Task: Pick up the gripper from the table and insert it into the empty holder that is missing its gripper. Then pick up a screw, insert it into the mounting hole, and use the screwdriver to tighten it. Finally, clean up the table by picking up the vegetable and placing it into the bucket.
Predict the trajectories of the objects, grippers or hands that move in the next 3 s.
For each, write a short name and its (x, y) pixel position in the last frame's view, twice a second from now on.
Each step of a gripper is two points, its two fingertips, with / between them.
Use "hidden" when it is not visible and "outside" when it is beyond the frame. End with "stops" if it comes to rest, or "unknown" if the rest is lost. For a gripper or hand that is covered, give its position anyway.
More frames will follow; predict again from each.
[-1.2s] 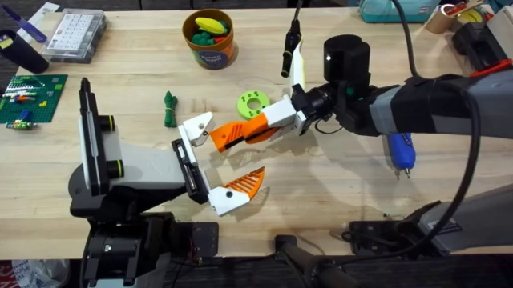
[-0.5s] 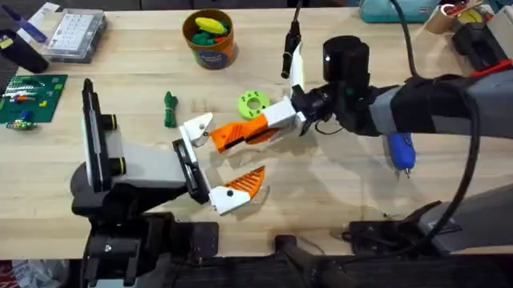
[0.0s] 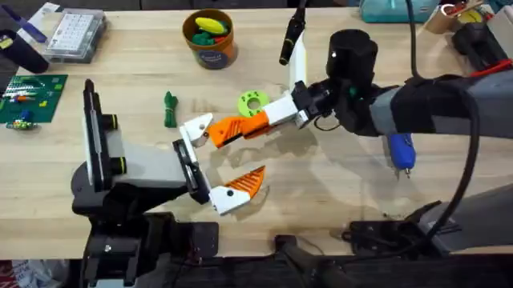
orange gripper finger: (227, 130) (224, 130) (222, 130) (218, 127) (214, 125) stops
right gripper: (222, 142)/(228, 141) (219, 142)/(225, 141) (217, 142)/(223, 141) (212, 138)/(218, 138) (205, 136)/(212, 137) (200, 137)/(207, 137) (198, 137)/(205, 137)

